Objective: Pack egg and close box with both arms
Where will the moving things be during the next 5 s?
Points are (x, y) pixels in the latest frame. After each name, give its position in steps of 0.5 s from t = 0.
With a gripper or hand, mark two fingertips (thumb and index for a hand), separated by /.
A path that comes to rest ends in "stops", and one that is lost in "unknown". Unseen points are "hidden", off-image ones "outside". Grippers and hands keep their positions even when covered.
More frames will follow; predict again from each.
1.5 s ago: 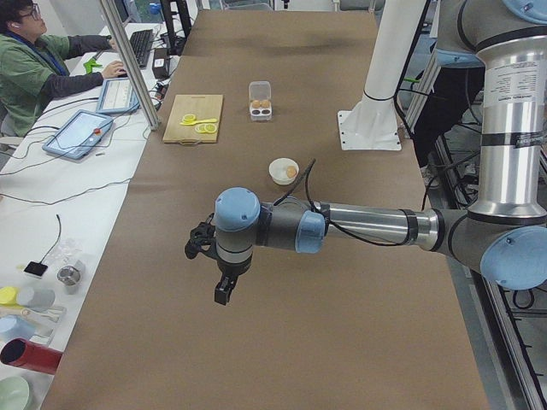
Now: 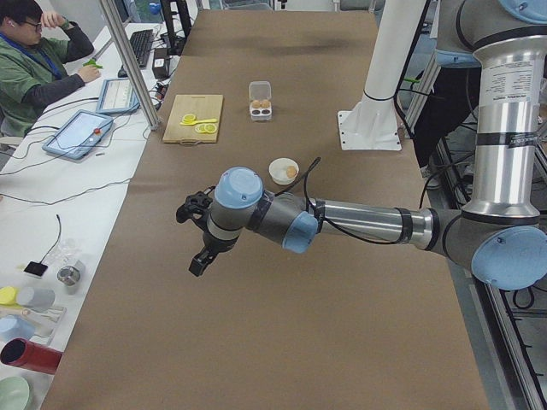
hand on the left: (50, 24)/(43, 20) (49, 20)/(40, 15) (47, 16)/(37, 10) (49, 16)/(38, 10) (52, 19)/(42, 13) (54, 22)/(46, 13) stops
hand on the right: (92, 67)/(99, 69) (92, 67)/(99, 69) (92, 67)/(99, 69) (85, 58)/(92, 61) (73, 45)/(80, 48) (64, 39)/(70, 38) (55, 32)/(61, 28) stops
robot's left gripper: (199, 272)/(221, 248) (196, 257)/(220, 235) (193, 240)/(218, 221) (201, 200)/(226, 186) (221, 163)/(244, 153) (246, 160)/(267, 155) (264, 164)/(282, 160) (275, 169)/(291, 165) (277, 172)/(293, 169) stops
robot's right gripper: (286, 13)/(283, 6) (278, 11)/(274, 5) stops

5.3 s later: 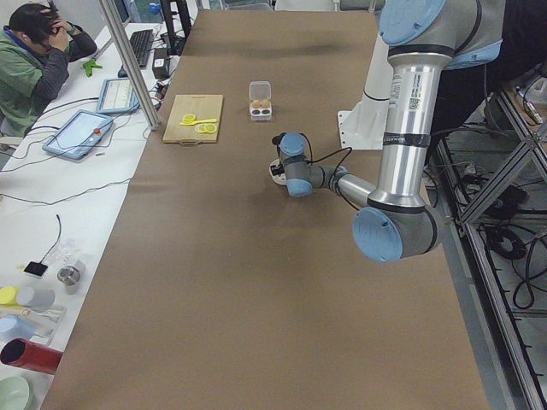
robot's left gripper: (280, 175)/(295, 171) (281, 173)/(294, 170) (282, 168)/(292, 166) (276, 156)/(287, 154) (271, 125)/(281, 121) (262, 103)/(272, 99) (258, 101)/(266, 97) (264, 102)/(272, 99) (261, 101)/(269, 97) (259, 102)/(267, 100) (258, 103)/(267, 101)

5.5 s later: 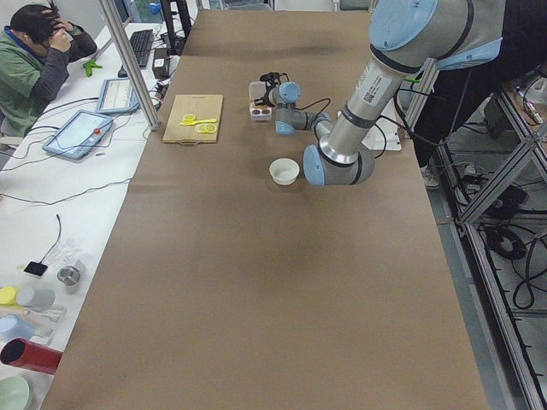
hand on the right: (55, 33)/(62, 29) (64, 39)/(70, 37) (73, 44)/(78, 46) (81, 49)/(86, 53) (86, 55)/(92, 59) stops
robot's left gripper: (257, 104)/(265, 102) (258, 103)/(267, 101) (261, 104)/(270, 102) (262, 103)/(272, 101) (261, 100)/(272, 98) (260, 94)/(272, 87) (248, 91)/(256, 78) (231, 107)/(238, 88) (211, 136)/(223, 118) (193, 189)/(212, 171) (197, 228)/(218, 208)
robot's right gripper: (268, 7)/(266, 2) (268, 7)/(265, 2) (268, 7)/(265, 1) (268, 7)/(265, 1) (268, 7)/(265, 1) (268, 7)/(265, 2) (267, 10)/(266, 5) (265, 18)/(265, 13) (264, 27)/(264, 24) (261, 42)/(261, 39) (254, 64)/(255, 61)

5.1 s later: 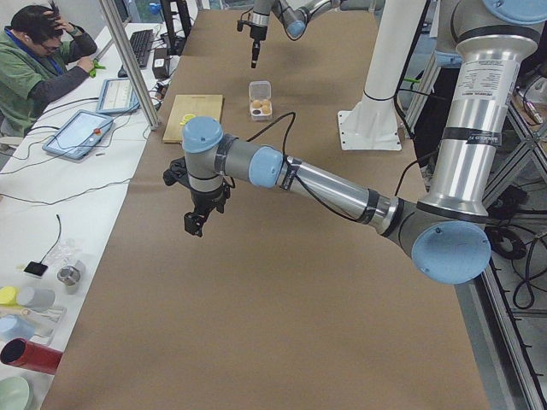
hand on the left: (56, 26)/(44, 13) (56, 26)/(44, 13) (56, 26)/(44, 13) (56, 26)/(44, 13) (56, 26)/(44, 13) (56, 26)/(44, 13) (56, 26)/(44, 13) (55, 25)/(44, 12) (54, 22)/(44, 11) (51, 18)/(41, 8) (46, 14)/(38, 6)
robot's left gripper: (199, 234)/(219, 213) (203, 248)/(222, 224) (206, 253)/(224, 228) (209, 258)/(226, 232) (230, 279)/(244, 251) (246, 288)/(257, 259) (258, 308)/(265, 277) (263, 311)/(269, 279) (265, 306)/(272, 275) stops
robot's right gripper: (254, 70)/(254, 67) (257, 85)/(257, 85) (262, 96)/(262, 96) (263, 99)/(263, 99) (256, 86)/(256, 86) (249, 64)/(249, 63) (245, 39)/(245, 31) (264, 17)/(261, 8) (283, 14)/(281, 5) stops

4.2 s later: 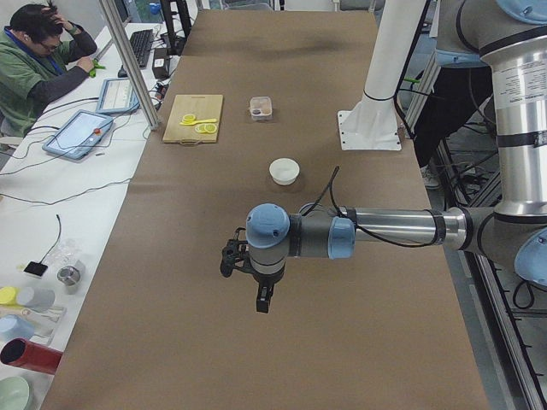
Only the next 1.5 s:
hand on the left: (54, 21)/(44, 10) (49, 17)/(40, 8) (46, 17)/(38, 10) (44, 27)/(40, 20)

